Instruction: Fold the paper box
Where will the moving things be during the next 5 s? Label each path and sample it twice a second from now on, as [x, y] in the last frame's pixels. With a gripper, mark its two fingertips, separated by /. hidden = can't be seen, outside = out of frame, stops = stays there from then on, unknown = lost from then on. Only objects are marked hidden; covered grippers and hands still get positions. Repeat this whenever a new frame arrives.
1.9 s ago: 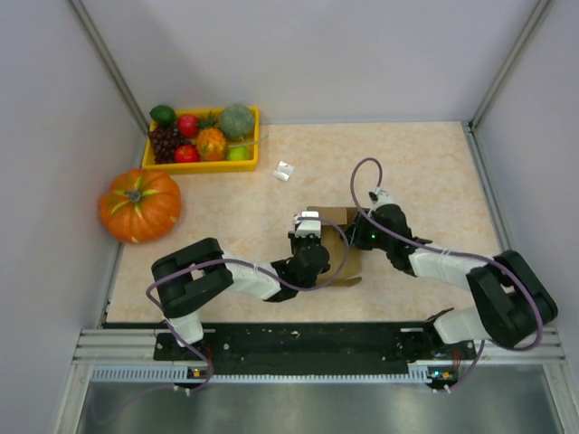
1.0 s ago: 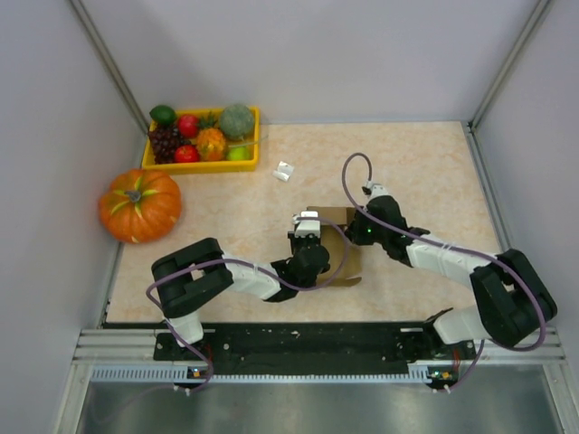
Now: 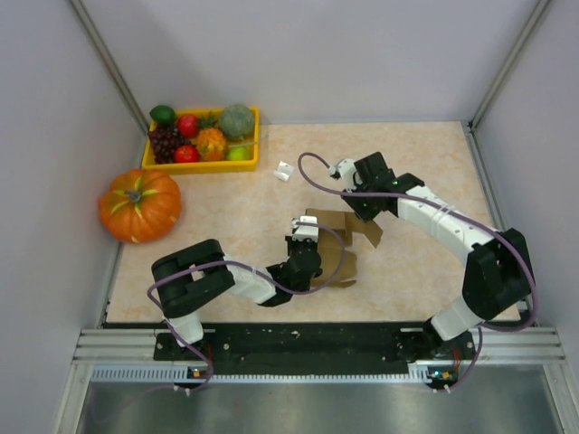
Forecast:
brown cardboard box: [334, 244] [330, 245] [328, 246] [328, 246] [328, 246] [328, 246] [326, 245] [322, 242] [318, 240] [324, 242] [325, 242]
robot's right gripper: [358, 216]/[362, 212] [353, 219]/[353, 219] [346, 229]/[348, 229] [340, 234]/[349, 230] [341, 242]/[346, 239] [335, 231]/[347, 224] [333, 226]/[341, 223] [336, 218]/[336, 218] [335, 213]/[335, 213] [338, 225]/[357, 221] [332, 224]/[352, 220]

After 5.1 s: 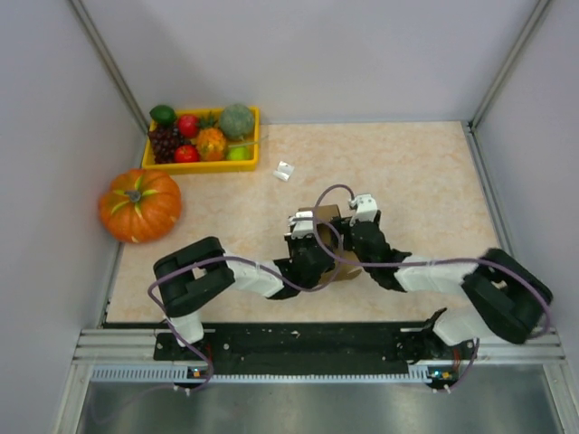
brown cardboard box: [326, 242] [321, 244] [317, 248] [308, 247] [310, 242] [303, 239] [288, 243] [305, 238] [308, 234] [303, 241] [305, 240]
robot's left gripper: [301, 228]/[301, 228] [292, 226]/[293, 225] [290, 228]/[291, 228] [290, 235]/[316, 249] [320, 250]/[338, 274] [328, 248]/[328, 248] [292, 217]/[292, 217] [284, 205]/[284, 205] [241, 214]/[263, 207] [261, 209]/[282, 215] [286, 209]/[292, 216]
robot's right gripper: [331, 228]/[356, 224] [364, 244]/[391, 253] [341, 281]/[351, 290] [338, 261]/[338, 261] [338, 263]/[338, 263] [347, 231]/[371, 247] [329, 256]/[353, 241] [308, 244]/[328, 232] [342, 216]/[342, 216] [330, 222]/[330, 222] [331, 218]/[331, 218]

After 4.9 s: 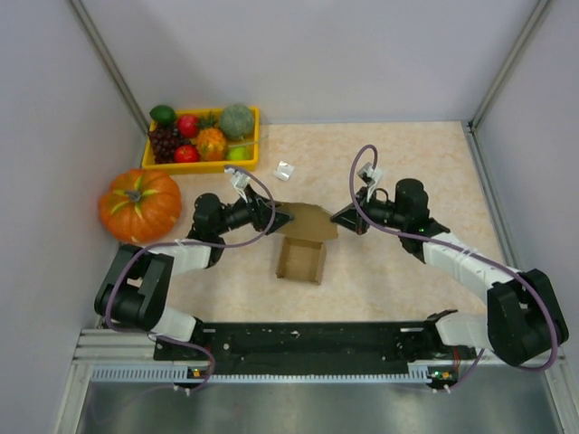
brown cardboard box: [304, 241] [307, 236] [307, 236] [303, 235] [305, 233] [306, 231] [308, 232] [307, 232] [305, 228] [303, 228] [302, 234]
robot's left gripper: [285, 206]/[294, 215] [275, 208]/[284, 213] [284, 219]/[284, 219] [279, 216]/[279, 216] [278, 218]/[278, 218] [279, 218]/[279, 218] [280, 220]/[280, 220] [279, 220]/[279, 220] [278, 208]/[278, 208] [283, 207]/[283, 207] [283, 215]/[283, 215]
robot's right gripper: [331, 218]/[331, 218] [334, 214]/[334, 214] [334, 215]/[335, 214] [332, 220]/[334, 219] [327, 216]/[334, 213] [326, 213]/[341, 204] [325, 209]/[338, 198] [323, 206]/[328, 201] [324, 202]/[324, 202] [326, 206]/[326, 206] [325, 216]/[325, 216]

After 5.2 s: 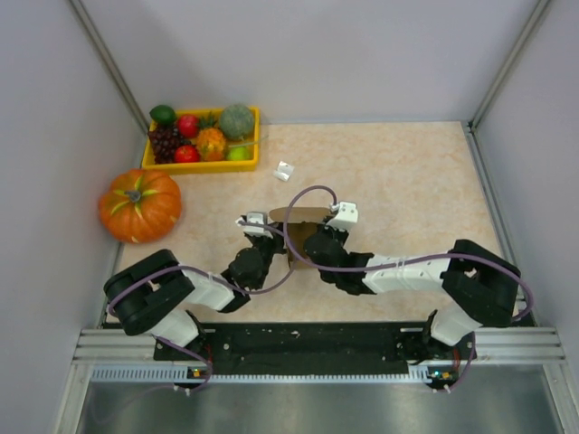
robot's left gripper: [283, 220]/[283, 220] [292, 222]/[292, 222] [295, 220]/[295, 220] [295, 216]/[295, 216] [292, 204]/[292, 204] [285, 213]/[285, 213] [284, 222]/[284, 222] [284, 225]/[284, 225] stops
robot's right gripper: [323, 223]/[323, 223] [329, 234]/[330, 234] [332, 234]/[332, 234] [331, 228]/[331, 228] [330, 214]/[331, 214] [323, 218]/[323, 218] [321, 224]/[322, 224] [320, 238]/[338, 238] [328, 221]/[354, 225] [318, 235]/[330, 254] [309, 225]/[316, 241]

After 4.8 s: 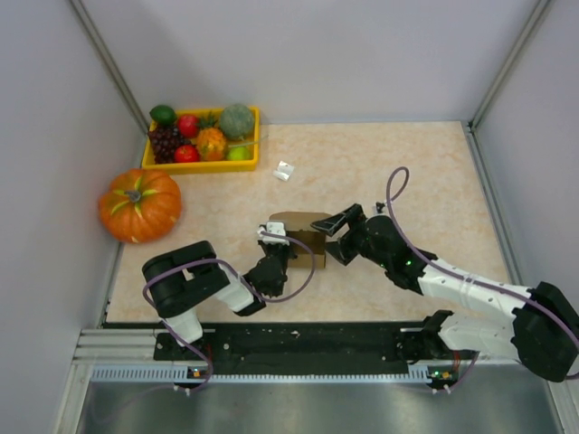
brown cardboard box: [304, 239] [305, 240] [310, 242] [314, 245] [317, 248] [318, 249] [318, 249] [322, 251] [322, 251] [324, 252] [326, 256]
robot's left gripper: [287, 225]/[287, 225] [288, 226]/[288, 226] [263, 245]/[284, 250] [260, 267]/[274, 269] [256, 241]/[277, 242] [280, 231]/[296, 228] [295, 233]/[306, 230] [300, 236]/[308, 235] [299, 239]/[308, 239] [302, 234]/[310, 234] [307, 238]/[312, 238]
robot's right gripper: [313, 224]/[322, 243] [308, 224]/[310, 228] [314, 225]/[314, 225] [319, 231]/[319, 231] [322, 235]/[322, 236] [322, 237]/[322, 237] [322, 237]/[322, 238] [323, 242]/[327, 247] [346, 239]/[373, 242] [335, 228]/[355, 230] [333, 238]/[347, 242]

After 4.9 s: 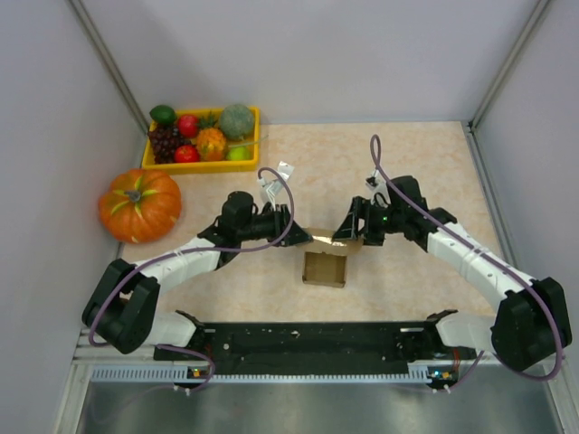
brown cardboard box: [326, 256] [325, 260] [325, 263] [323, 265] [322, 266] stops
robot's left gripper: [307, 237]/[312, 238] [309, 240]/[314, 240] [306, 258]/[311, 260] [298, 276]/[309, 280] [285, 243]/[302, 250] [326, 242]/[330, 244] [327, 268]/[330, 270] [325, 280]/[329, 282] [310, 262]/[326, 270] [268, 251]/[287, 252] [279, 258]/[296, 256]
robot's right gripper: [333, 238]/[348, 242] [334, 241]/[346, 248] [337, 254]/[347, 256] [339, 268]/[349, 267] [340, 269]/[350, 269] [341, 269]/[345, 270] [341, 285]/[341, 285] [342, 277]/[357, 280] [343, 272]/[353, 273] [307, 297]/[327, 273] [327, 258]/[351, 247]

